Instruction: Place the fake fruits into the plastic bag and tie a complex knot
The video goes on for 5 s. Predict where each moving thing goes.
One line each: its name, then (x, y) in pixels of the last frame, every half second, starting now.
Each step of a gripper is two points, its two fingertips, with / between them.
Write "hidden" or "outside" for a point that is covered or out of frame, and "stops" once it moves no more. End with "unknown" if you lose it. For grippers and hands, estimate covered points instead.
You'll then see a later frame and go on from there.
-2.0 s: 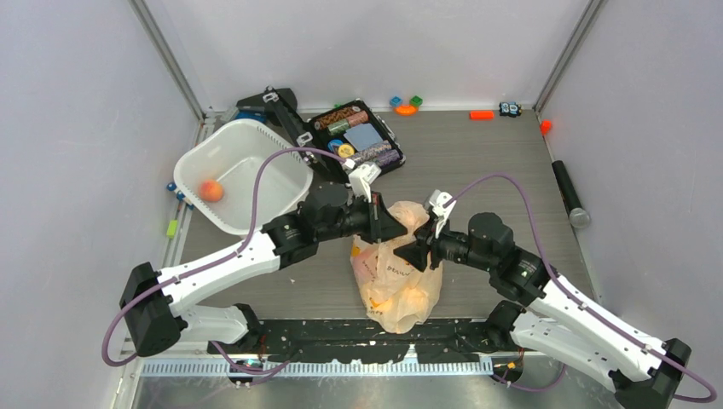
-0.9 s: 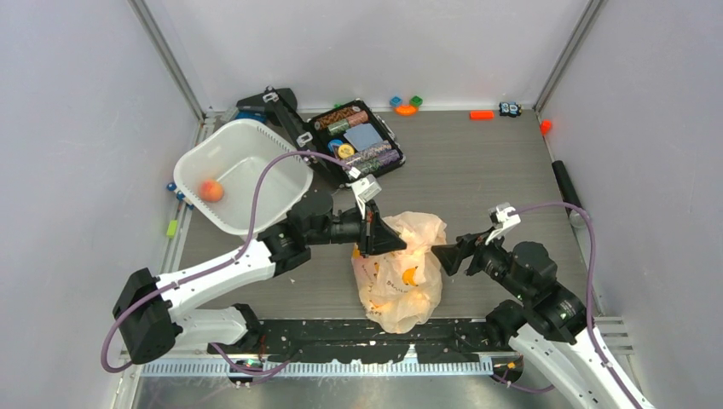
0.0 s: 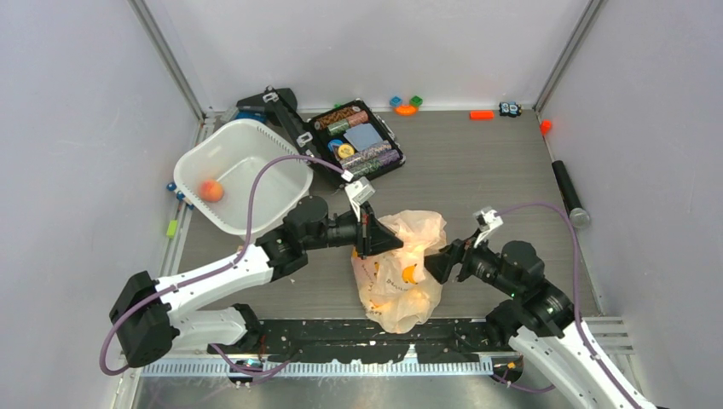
translucent orange plastic bag: (399, 270) (398, 271) (395, 271) (395, 266) (392, 248) (389, 226) (385, 220) (382, 234) (378, 247) (386, 239) (391, 233)
robot's left gripper: (402, 242)/(403, 242) (402, 240)/(403, 241) (400, 237)/(400, 237) (374, 232)/(381, 240) (362, 206)/(384, 231) (374, 193)/(397, 219) (372, 180)/(373, 181) (371, 208)/(371, 209) (363, 227)/(363, 228) (331, 212)/(347, 247) (374, 203)/(382, 242)
robot's right gripper: (420, 259)/(440, 249) (401, 270)/(411, 249) (391, 255)/(392, 255) (406, 250)/(406, 249) (399, 215)/(399, 214) (390, 191)/(391, 191) (386, 193)/(413, 187) (397, 205)/(422, 181) (398, 208)/(399, 207) (421, 204)/(422, 203) (411, 212)/(411, 211)

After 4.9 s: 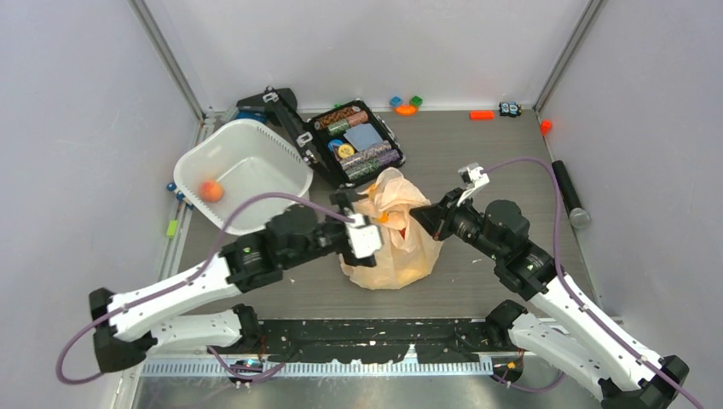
translucent orange plastic bag: (391, 233) (390, 235) (396, 239) (398, 241) (398, 246) (396, 247) (393, 237) (391, 230) (392, 230) (391, 226) (372, 231)
red fake apple: (401, 233) (399, 230) (403, 233) (404, 235) (403, 236) (391, 237) (384, 236) (382, 236) (382, 236) hidden (373, 230)
robot's left gripper: (367, 196)/(379, 237) (374, 215)/(374, 217) (371, 213)/(371, 214) (376, 221)/(376, 221) (370, 227)/(370, 228) (369, 221)/(369, 222) (368, 214)/(369, 224) (348, 198)/(359, 241) (390, 201)/(401, 243) (389, 220)/(389, 221) (358, 219)/(358, 219)
robot's right gripper: (412, 211)/(412, 210) (411, 216)/(412, 216) (433, 213)/(452, 208) (441, 220)/(466, 192) (390, 238)/(399, 195) (377, 256)/(387, 215) (379, 226)/(379, 225) (377, 220)/(377, 220) (374, 220)/(375, 219) (378, 195)/(406, 179) (409, 167)/(439, 140)

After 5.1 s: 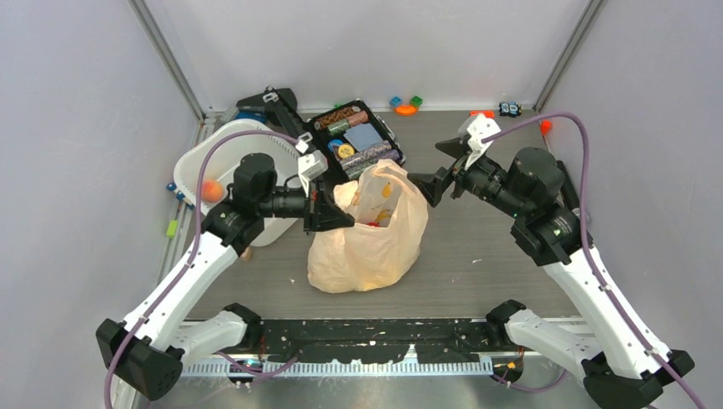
translucent orange plastic bag: (368, 232) (365, 232) (364, 231) (364, 230) (363, 228) (363, 230) (362, 244) stops
robot's left gripper: (354, 220)/(354, 221) (348, 227)/(348, 227) (348, 225)/(348, 226) (348, 225)/(348, 226) (347, 216)/(347, 217) (348, 204)/(348, 204) (357, 220)/(358, 220) (349, 218)/(360, 239) (349, 217)/(358, 239) (354, 220)/(356, 223) (354, 221)/(354, 222)
robot's right gripper: (410, 174)/(437, 144) (398, 200)/(409, 164) (382, 193)/(392, 158) (376, 185)/(389, 149) (382, 167)/(383, 166) (387, 187)/(387, 187) (372, 211)/(372, 210) (365, 211)/(365, 211) (358, 215)/(358, 214) (360, 216)/(360, 215) (370, 228)/(378, 197)

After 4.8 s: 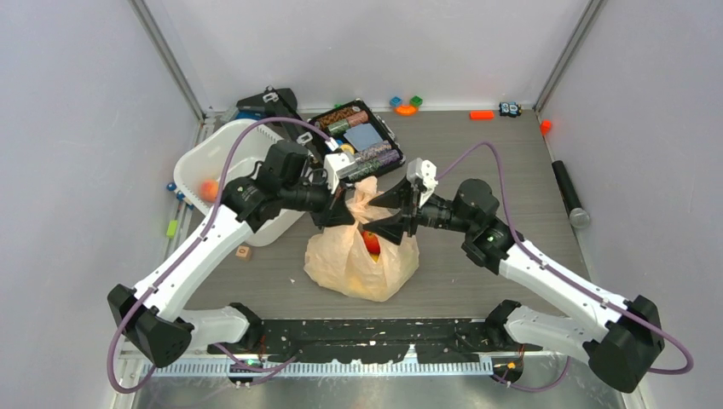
robot's left gripper: (355, 220)/(355, 221) (352, 225)/(352, 225) (352, 224)/(353, 225) (352, 223)/(352, 224) (354, 224)/(354, 225) (353, 229)/(354, 229) (347, 231)/(351, 239) (345, 223)/(355, 243) (348, 217)/(362, 240) (357, 234)/(360, 238) (356, 242)/(356, 243)
robot's right gripper: (364, 226)/(369, 202) (367, 208)/(383, 180) (359, 193)/(378, 176) (357, 197)/(358, 195) (350, 236)/(350, 235) (356, 243)/(356, 242) (359, 253)/(359, 252) (359, 255)/(359, 254) (359, 255)/(359, 254) (362, 255)/(362, 254) (370, 246)/(372, 241)

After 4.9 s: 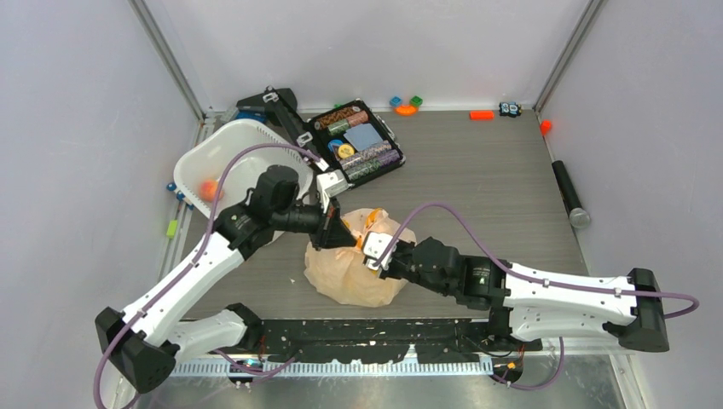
robot's left gripper: (356, 242)/(356, 242) (353, 235)/(354, 236) (362, 235)/(363, 235) (363, 241)/(364, 242) (367, 253)/(367, 254) (375, 265)/(376, 266) (374, 251)/(386, 271) (343, 230)/(366, 265) (342, 230)/(366, 241) (355, 239)/(370, 241) (361, 234)/(368, 234)
robot's right gripper: (369, 245)/(370, 244) (380, 246)/(395, 231) (363, 244)/(372, 248) (371, 243)/(378, 254) (372, 239)/(378, 252) (371, 241)/(374, 248) (375, 236)/(375, 237) (380, 198)/(380, 198) (369, 247)/(369, 246) stops

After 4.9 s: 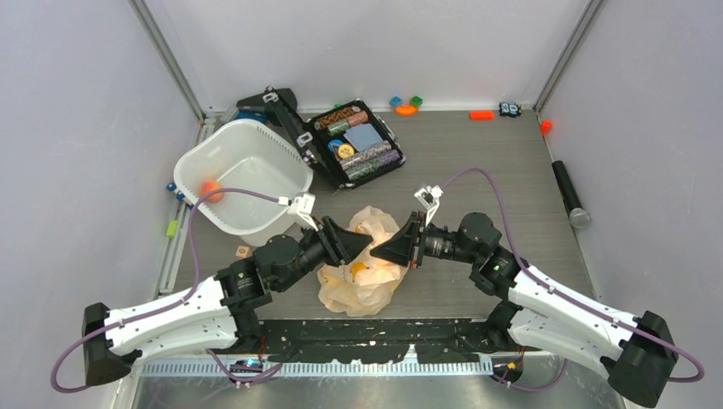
translucent orange plastic bag: (363, 264) (364, 266) (365, 266) (365, 267) (367, 272) (369, 276) stops
robot's left gripper: (360, 234)/(370, 234) (362, 236)/(363, 236) (361, 247)/(361, 247) (366, 255)/(369, 257) (368, 244)/(378, 251) (339, 230)/(362, 251) (372, 254)/(386, 265) (384, 252)/(393, 258) (385, 254)/(389, 257) (382, 252)/(384, 253) (379, 252)/(379, 253)

